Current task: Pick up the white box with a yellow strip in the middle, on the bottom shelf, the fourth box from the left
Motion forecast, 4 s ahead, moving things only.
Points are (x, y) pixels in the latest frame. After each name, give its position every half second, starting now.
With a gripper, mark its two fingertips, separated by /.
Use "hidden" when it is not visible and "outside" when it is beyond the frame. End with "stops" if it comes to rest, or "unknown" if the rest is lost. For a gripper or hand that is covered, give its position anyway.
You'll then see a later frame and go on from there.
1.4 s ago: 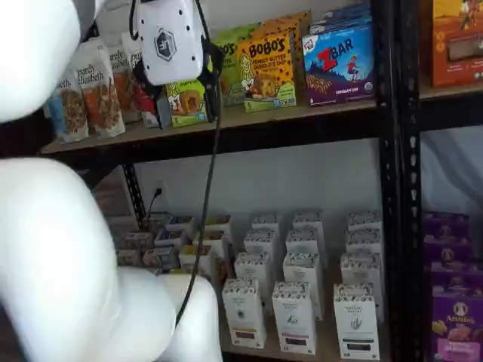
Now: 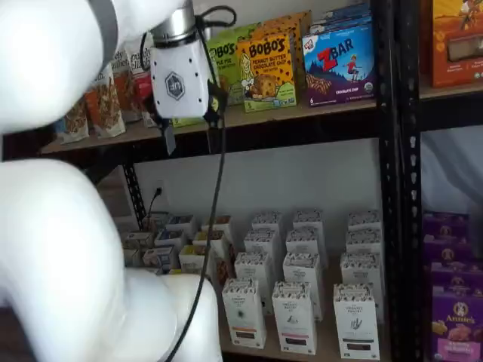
gripper: (172, 144)/(213, 144) (172, 179)/(209, 180) (174, 211)/(208, 211) (179, 237)/(212, 236) (189, 250)/(218, 248) (197, 264)/(225, 262) (201, 273)/(228, 272) (210, 269)/(235, 269) (217, 272)/(242, 272)

